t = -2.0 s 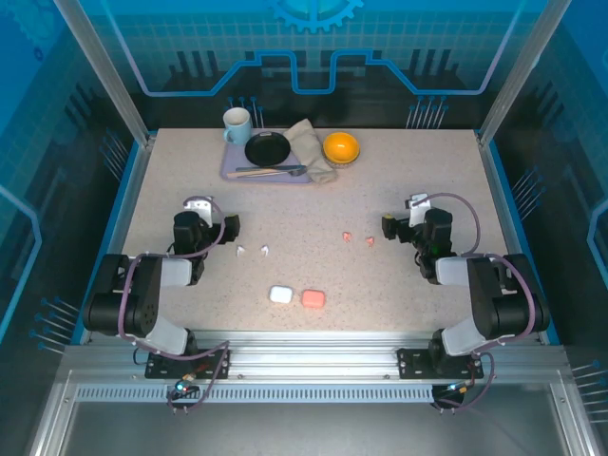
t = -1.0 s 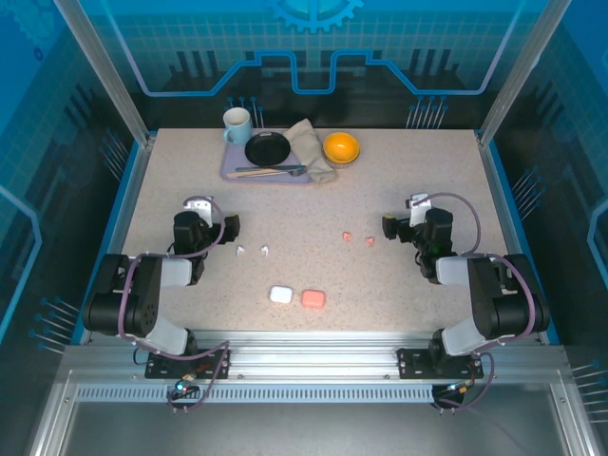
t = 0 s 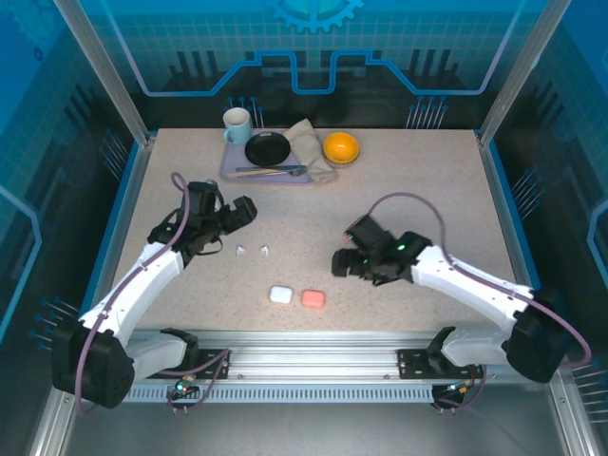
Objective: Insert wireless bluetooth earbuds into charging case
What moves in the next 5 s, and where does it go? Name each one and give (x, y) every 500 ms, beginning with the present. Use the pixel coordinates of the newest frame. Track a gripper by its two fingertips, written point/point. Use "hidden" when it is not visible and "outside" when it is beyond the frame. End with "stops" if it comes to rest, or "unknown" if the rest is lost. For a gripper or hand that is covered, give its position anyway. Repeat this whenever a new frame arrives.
pink earbud charging case: (313, 298) (313, 298) (313, 298) (313, 298) (313, 298) (314, 298) (315, 298) (329, 286) (340, 257) (332, 238) (306, 232)
robot's left gripper: (222, 220)/(247, 200) (228, 228)/(253, 206) (228, 228)/(253, 206) (228, 227)/(253, 205) (228, 227)/(253, 205) (228, 227)/(252, 205) (228, 227)/(252, 205) (235, 224)/(258, 203) (268, 230)/(283, 214) (304, 243)/(319, 234) (318, 236)/(331, 231)
robot's right gripper: (342, 260)/(372, 265) (298, 285)/(330, 286) (304, 289)/(334, 290) (302, 288)/(330, 292) (304, 289)/(330, 293) (304, 289)/(330, 294) (307, 290)/(328, 294) (317, 280)/(336, 287) (340, 240)/(354, 253) (337, 219)/(346, 235) (332, 212)/(339, 228)

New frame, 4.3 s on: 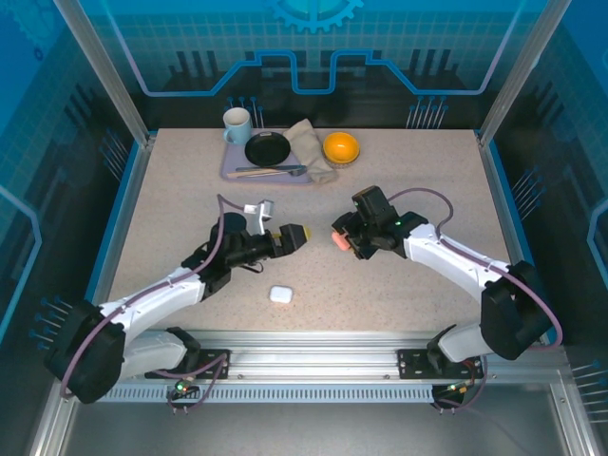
pink earbud charging case: (342, 240) (317, 234) (291, 228) (271, 223) (271, 223) (278, 229) (304, 266) (304, 267) (305, 267) (305, 268) (323, 275)
robot's left gripper: (294, 235)/(309, 224) (313, 240)/(327, 234) (308, 229)/(326, 222) (252, 199)/(275, 178) (263, 213)/(287, 195) (277, 217)/(302, 201) (308, 251)/(336, 236) (289, 224)/(315, 207) (250, 206)/(274, 185) (243, 209)/(266, 187) (244, 212)/(267, 190)
robot's right gripper: (341, 225)/(352, 240) (333, 214)/(340, 230) (334, 215)/(343, 232) (321, 221)/(343, 235) (328, 236)/(353, 247) (352, 234)/(375, 249) (360, 239)/(384, 255) (345, 253)/(373, 264) (291, 252)/(322, 246) (294, 263)/(321, 255) (303, 264)/(322, 260)

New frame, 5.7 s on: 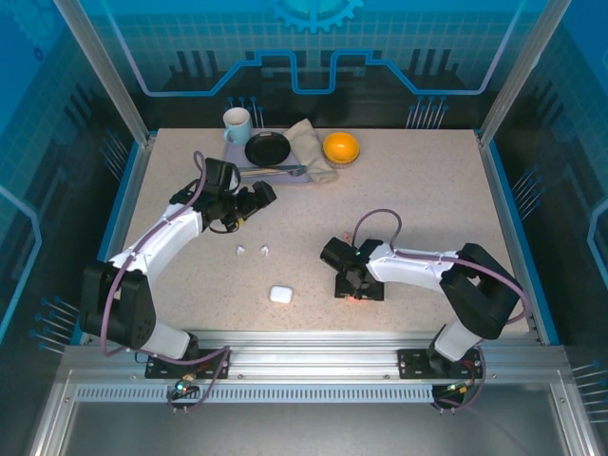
pink earbud charging case: (357, 294) (348, 295) (328, 290) (328, 290) (329, 291) (346, 298) (351, 300) (344, 294) stops
robot's right gripper: (348, 286)/(372, 290) (329, 292)/(359, 296) (318, 272)/(349, 271) (319, 280)/(346, 272) (319, 285)/(338, 281) (342, 289)/(356, 293) (336, 281)/(360, 299) (295, 272)/(323, 283) (339, 273)/(366, 289) (335, 274)/(357, 297) (334, 275)/(353, 296)

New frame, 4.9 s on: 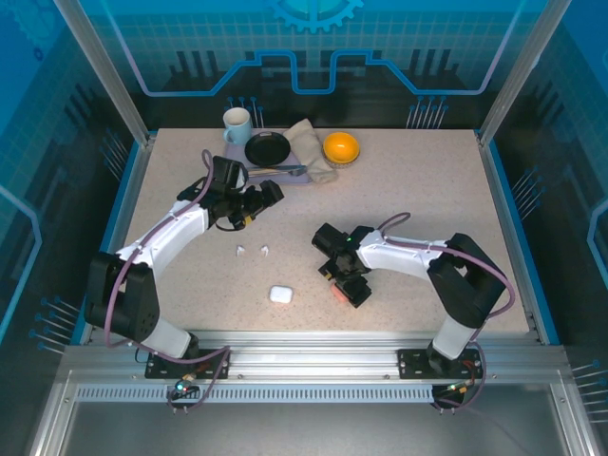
pink earbud charging case: (340, 292) (339, 292) (343, 290) (347, 283) (345, 250) (340, 236) (334, 231) (333, 231) (333, 229) (326, 219) (320, 212)
robot's left gripper: (257, 213)/(279, 191) (257, 213)/(279, 191) (257, 213)/(279, 191) (260, 221)/(281, 200) (291, 242)/(309, 229) (312, 240)/(327, 233) (326, 234)/(338, 228) (332, 230)/(341, 226) (335, 227)/(339, 224) (334, 225)/(338, 223) (322, 212)/(326, 211)
robot's right gripper: (334, 273)/(353, 296) (336, 276)/(351, 294) (338, 279)/(351, 293) (345, 268)/(358, 283) (344, 234)/(355, 250) (340, 220)/(349, 237) (334, 216)/(343, 233) (334, 215)/(342, 233) (334, 214)/(342, 231) (352, 191)/(365, 218) (348, 209)/(367, 217)

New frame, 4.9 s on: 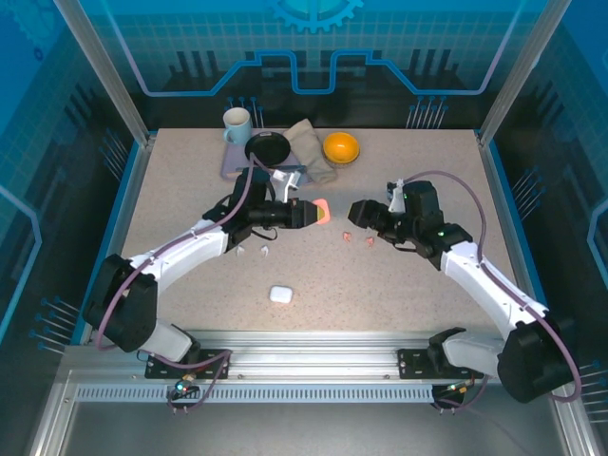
pink earbud charging case: (320, 211) (321, 218) (321, 217) (321, 214) (322, 212) (322, 210) (322, 210) (323, 194) (326, 194) (323, 200) (315, 203)
robot's left gripper: (321, 210)/(324, 209) (323, 219)/(327, 218) (320, 218)/(323, 217) (321, 213)/(324, 212) (322, 208)/(325, 207) (323, 209)/(325, 208) (323, 208)/(326, 207) (316, 209)/(329, 203) (297, 173)/(314, 169) (307, 195)/(319, 191) (308, 205)/(316, 202)
robot's right gripper: (353, 207)/(372, 219) (331, 211)/(348, 215) (343, 218)/(359, 224) (349, 213)/(358, 219) (339, 211)/(345, 215) (333, 207)/(338, 210) (331, 209)/(333, 210) (333, 204)/(333, 204) (341, 191)/(341, 191) (334, 198)/(335, 197) (328, 197)/(328, 197)

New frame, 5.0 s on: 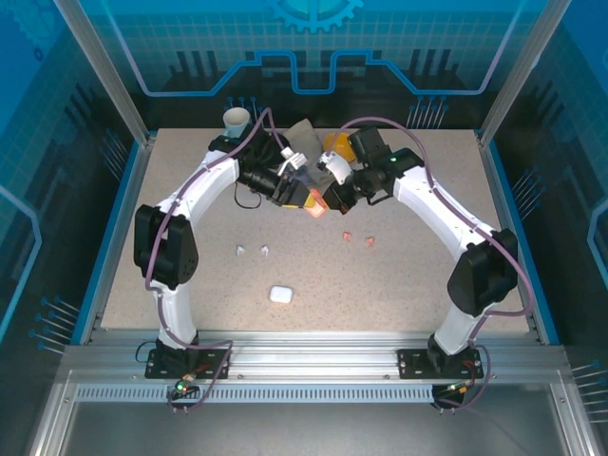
pink earbud charging case: (315, 203) (313, 208) (314, 207) (314, 206) (313, 204) (315, 204) (311, 195) (302, 190) stops
robot's left gripper: (308, 205)/(316, 202) (309, 209)/(315, 207) (310, 211)/(315, 209) (313, 213)/(315, 212) (312, 213)/(314, 212) (315, 204)/(319, 207) (311, 195)/(316, 198) (302, 190)/(307, 193) stops
robot's right gripper: (328, 198)/(328, 198) (326, 202)/(326, 202) (326, 200)/(326, 200) (327, 199)/(327, 199) (345, 181)/(361, 175) (357, 218)/(382, 223) (349, 219)/(378, 227) (337, 209)/(363, 217) (339, 220)/(356, 224) (339, 226)/(356, 229) (342, 229)/(358, 232)

